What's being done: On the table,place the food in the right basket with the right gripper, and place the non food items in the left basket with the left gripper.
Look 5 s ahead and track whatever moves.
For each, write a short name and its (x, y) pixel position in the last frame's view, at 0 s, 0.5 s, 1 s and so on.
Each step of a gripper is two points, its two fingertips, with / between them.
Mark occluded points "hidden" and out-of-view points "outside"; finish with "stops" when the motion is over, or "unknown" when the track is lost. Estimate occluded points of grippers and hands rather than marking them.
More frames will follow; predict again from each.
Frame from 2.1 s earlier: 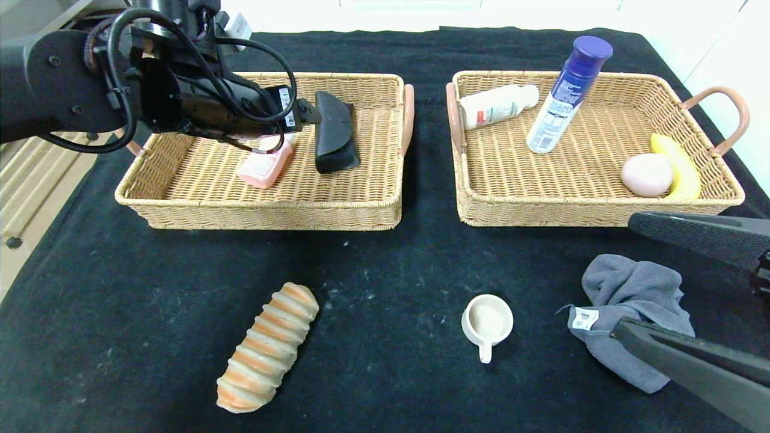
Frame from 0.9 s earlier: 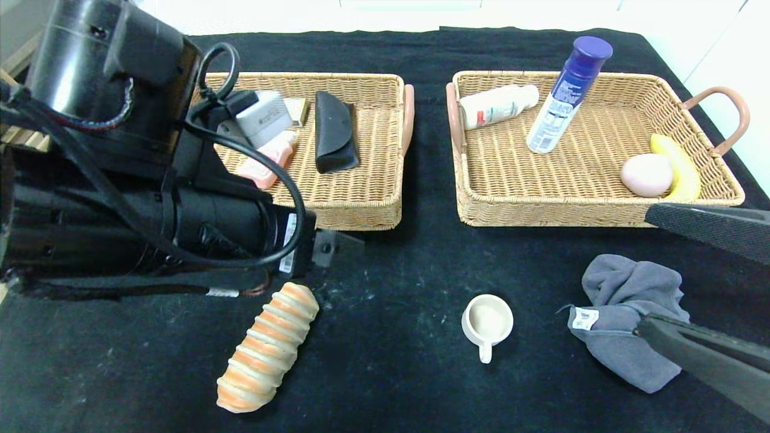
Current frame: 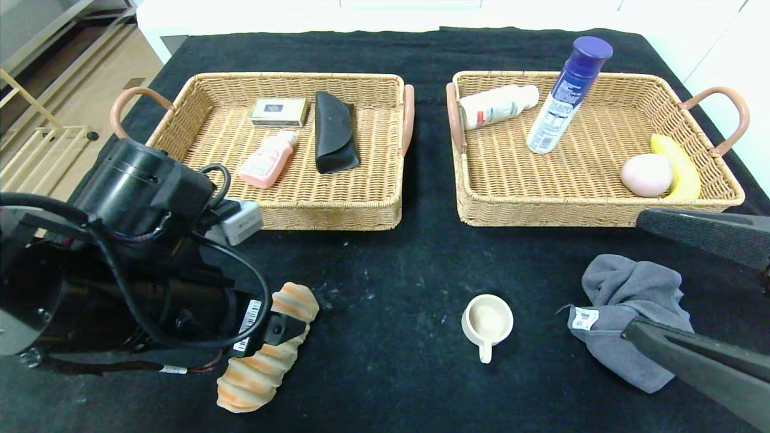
striped bread roll: (267, 348) (267, 348) (263, 348) (264, 347) (273, 341) (335, 308) (377, 303) (418, 300) (420, 301) stops
robot's left gripper: (225, 308)/(295, 325) (242, 317)/(308, 334) (259, 323)/(294, 332) (272, 327)/(284, 330) (275, 322)/(287, 324) (333, 288)/(344, 289) (405, 268)/(416, 268) (422, 280)/(432, 280) (424, 282)/(434, 283) (411, 285)/(448, 287) (401, 285)/(456, 288)
robot's right gripper: (634, 324)/(644, 220) (634, 324)/(644, 219) (633, 323)/(643, 219) (632, 324)/(642, 220) (632, 324)/(642, 220) (633, 323)/(643, 219) (633, 327)/(643, 222) (632, 338)/(639, 227) (630, 343)/(637, 230) (619, 347)/(629, 235) (613, 348)/(625, 238)

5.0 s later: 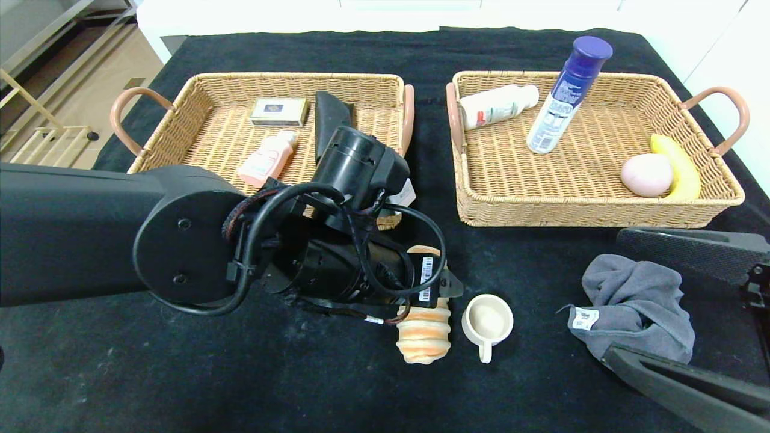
robot's left gripper: (401, 285)/(456, 288) (384, 276)/(449, 279) (355, 272)/(423, 287) (305, 251)/(363, 279) (250, 237)/(291, 286) (195, 240)/(240, 294) (172, 220)/(224, 275) (161, 212)/(214, 268) (167, 215)/(217, 281) (177, 224)/(225, 297) (178, 225)/(226, 298)
robot's right gripper: (613, 348)/(625, 238) (609, 348)/(622, 239) (595, 348)/(613, 244) (576, 361)/(598, 262) (542, 327)/(585, 262) (517, 327)/(567, 270) (474, 311)/(543, 261) (409, 278)/(488, 251) (388, 291)/(463, 264) (387, 297)/(459, 272) (383, 301)/(452, 279)

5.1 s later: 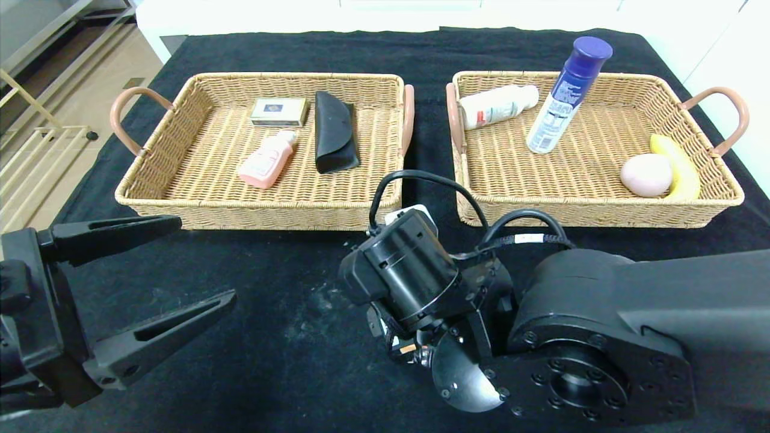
striped bread roll: (423, 306) (423, 306) (423, 306) (423, 301) (439, 283) (504, 233) (574, 192) (620, 160) (641, 134) (628, 123) (595, 136)
robot's left gripper: (179, 226)/(226, 299) (181, 229)/(228, 303) (187, 234)/(233, 310) (188, 236)/(233, 312) (183, 229)/(230, 304) (185, 233)/(232, 309) (187, 234)/(233, 310) (190, 236)/(235, 312) stops
robot's right gripper: (382, 303)/(451, 281) (401, 301)/(436, 291) (410, 300)/(428, 294) (408, 299)/(424, 294) (421, 275)/(438, 270) (498, 218)/(515, 216) (566, 184)/(583, 184) (617, 156)/(634, 157) (633, 123)/(649, 124) (630, 117)/(645, 118) (612, 119)/(661, 123)

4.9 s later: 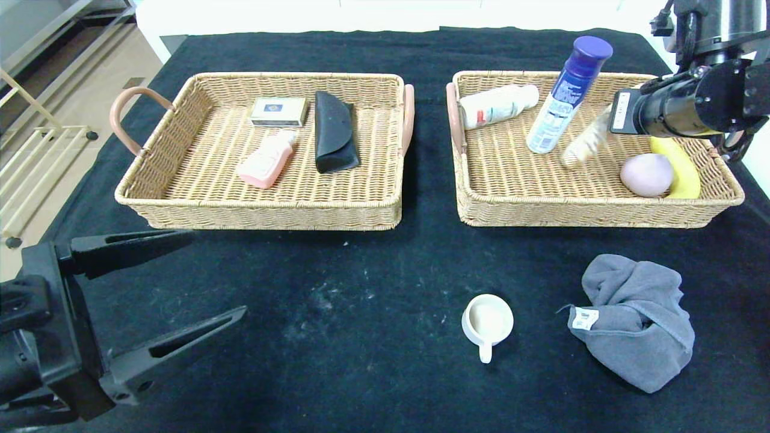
striped bread roll: (594, 135) (601, 145) (608, 155) stops
robot's left gripper: (192, 239)/(237, 315) (192, 240)/(237, 316) (191, 240)/(236, 317) (191, 239)/(236, 316) (199, 242)/(243, 321) (200, 243)/(244, 323) (201, 244)/(245, 325) (202, 246)/(245, 329) stops
robot's right gripper: (613, 119)/(660, 122) (609, 125)/(673, 128) (611, 154)/(687, 159) (625, 199)/(707, 205) (625, 222)/(711, 229) (617, 241)/(701, 247) (611, 264)/(695, 271) (590, 287)/(668, 296) (586, 303)/(659, 310) (608, 309)/(632, 311) (615, 309)/(624, 310)

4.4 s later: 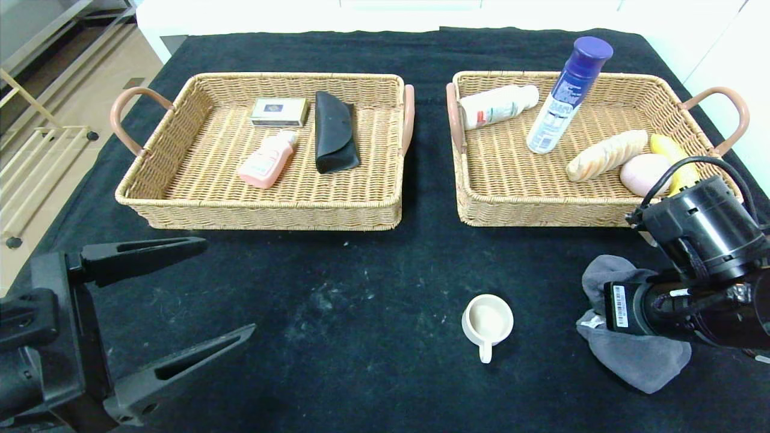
gray cloth: (635, 322) (636, 323) (629, 313) (610, 285) (591, 257) (467, 261) (349, 274) (304, 291) (304, 306) stops
robot's left gripper: (203, 248)/(246, 332) (203, 249)/(246, 333) (204, 250)/(247, 335) (204, 249)/(246, 333) (199, 242)/(243, 325) (177, 225)/(225, 306) (138, 212)/(187, 303) (122, 206)/(172, 302) (123, 208)/(173, 304) (127, 211)/(176, 306) (130, 213)/(179, 308)
robot's right gripper: (602, 308)/(638, 311) (615, 309)/(625, 310) (614, 310)/(623, 311) (627, 272)/(638, 273) (564, 240)/(574, 240) (446, 244)/(457, 244) (324, 267)/(336, 265) (283, 284)/(294, 281) (287, 291)/(301, 288) (275, 291)/(330, 278) (271, 296)/(344, 274)

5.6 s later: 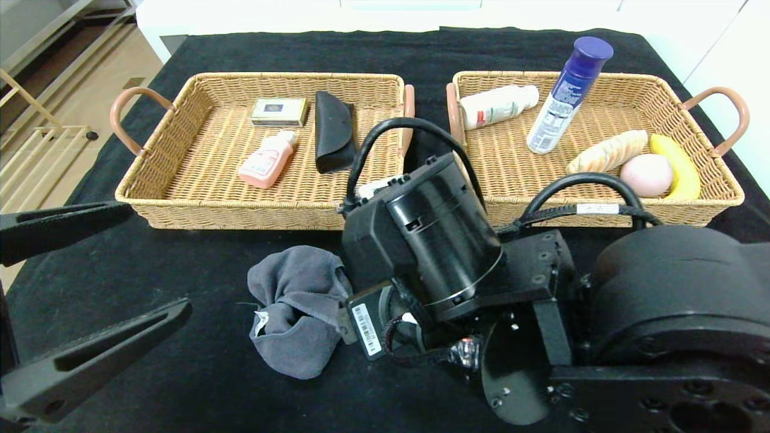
small cream cup: hidden hidden hidden (487, 324) (487, 324) (487, 324) (490, 322) (494, 320) (495, 321) (498, 321) (486, 306)
robot's left gripper: (130, 214)/(179, 308) (133, 216)/(182, 310) (135, 218)/(184, 311) (136, 219)/(186, 311) (140, 222)/(189, 314) stops
robot's right gripper: (346, 303)/(421, 271) (430, 301)/(503, 268) (486, 305)/(558, 278) (498, 306)/(569, 284) (489, 313)/(558, 292) (489, 319)/(553, 299) (508, 317)/(530, 310) (518, 320)/(522, 319) (517, 322)/(521, 321) (517, 314)/(521, 313) (498, 290)/(503, 289)

